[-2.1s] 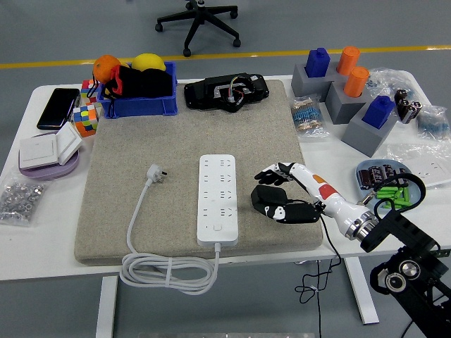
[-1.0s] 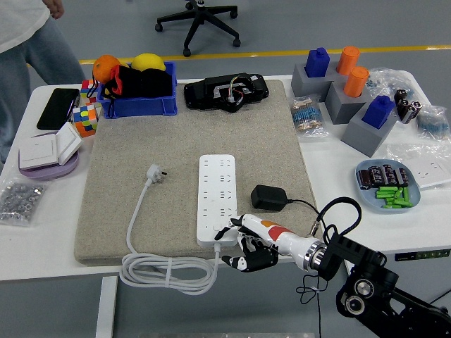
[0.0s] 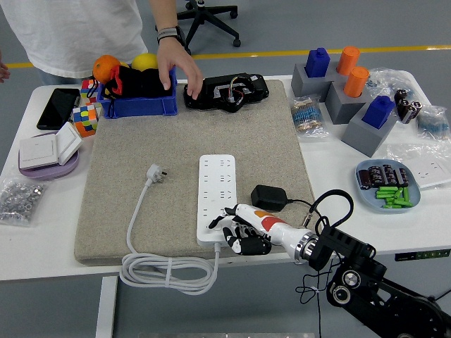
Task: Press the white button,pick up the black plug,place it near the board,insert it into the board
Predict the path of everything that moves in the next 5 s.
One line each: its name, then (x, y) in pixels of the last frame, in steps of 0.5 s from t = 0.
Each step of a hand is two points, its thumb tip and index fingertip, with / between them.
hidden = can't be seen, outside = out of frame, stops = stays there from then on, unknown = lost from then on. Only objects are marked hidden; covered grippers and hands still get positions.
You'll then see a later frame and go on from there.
white and black robot hand: (225, 229)/(209, 227) (230, 227)/(215, 230) (231, 225)/(216, 230) (227, 221)/(211, 225) (222, 212)/(206, 214) (230, 193)/(218, 179) (239, 203)/(236, 159) (252, 208)/(256, 164) (262, 214)/(262, 177) (263, 209)/(263, 183) (261, 207)/(260, 184)
human hand with watch on the right: (167, 89)/(190, 95) (195, 165)/(227, 173) (197, 168)/(226, 173) (196, 168)/(226, 173) (196, 168)/(227, 171) (196, 167)/(236, 160) (196, 167)/(238, 161) stops
human hand on the left: (8, 68)/(9, 76) (62, 45)/(61, 51) (76, 53)/(75, 58) (75, 54)/(73, 60) (73, 56)/(70, 61) stops

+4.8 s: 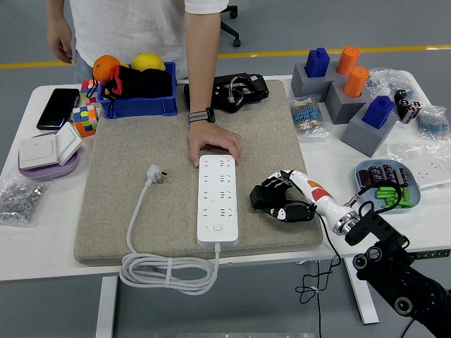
black plug adapter: (268, 197) (264, 195) (240, 182) (231, 193) (233, 199) (234, 200) (235, 202) (235, 204) stops
white and black robot hand: (263, 208)/(261, 184) (259, 207)/(258, 182) (236, 196)/(233, 166) (228, 206)/(221, 179) (229, 213)/(222, 185) (230, 214)/(223, 186) (230, 216)/(224, 188) (230, 217)/(224, 189) (230, 217)/(224, 190) (230, 219)/(224, 192) (229, 220)/(223, 193)

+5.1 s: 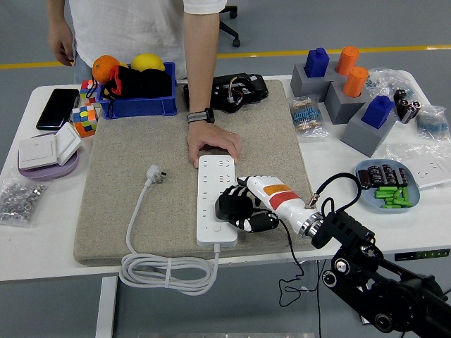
white and black robot hand: (229, 220)/(223, 194) (221, 220)/(214, 193) (222, 222)/(214, 194) (222, 223)/(214, 195) (222, 223)/(214, 195) (217, 231)/(211, 191) (215, 229)/(210, 185) (215, 232)/(211, 187) (213, 242)/(210, 204) (208, 242)/(206, 211) (206, 244)/(204, 214)
human hand with watch on the right: (195, 168)/(237, 163) (194, 168)/(235, 163) (194, 168)/(235, 165) (188, 173)/(241, 163) (192, 179)/(217, 184) (192, 179)/(217, 183) (193, 176)/(221, 177) (194, 172)/(230, 168) (194, 173)/(234, 169) stops
human hand on the left: (72, 59)/(70, 66) (73, 59)/(71, 66) (73, 60)/(72, 66) (71, 58)/(69, 65) (66, 60)/(63, 66) (60, 68)/(58, 74) (58, 74)/(58, 80) stops

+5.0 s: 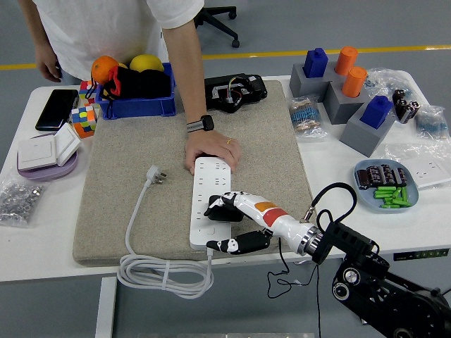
white and black robot hand: (206, 244)/(204, 214) (204, 249)/(202, 222) (198, 254)/(195, 225) (199, 252)/(197, 226) (199, 223)/(197, 196) (252, 175)/(254, 145) (308, 163)/(316, 135) (333, 170)/(346, 142) (336, 175)/(349, 146) (344, 156)/(357, 130) (344, 161)/(362, 139)
human hand with watch on the right: (192, 174)/(233, 171) (190, 175)/(232, 172) (190, 176)/(230, 174) (190, 175)/(231, 173) (190, 175)/(232, 170) (187, 142)/(230, 139) (73, 25)/(79, 29) outside outside outside outside
human hand on the left: (59, 77)/(59, 82) (59, 77)/(59, 82) (61, 75)/(61, 81) (61, 74)/(62, 80) (64, 66)/(64, 71) (41, 41)/(42, 46) outside outside outside outside outside

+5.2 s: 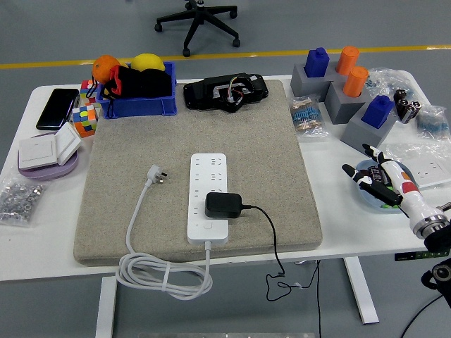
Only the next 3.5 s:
white and black robot hand: (342, 166)/(363, 145) (329, 170)/(337, 143) (328, 165)/(334, 146) (330, 160)/(336, 142) (332, 156)/(337, 137) (334, 154)/(340, 135) stops

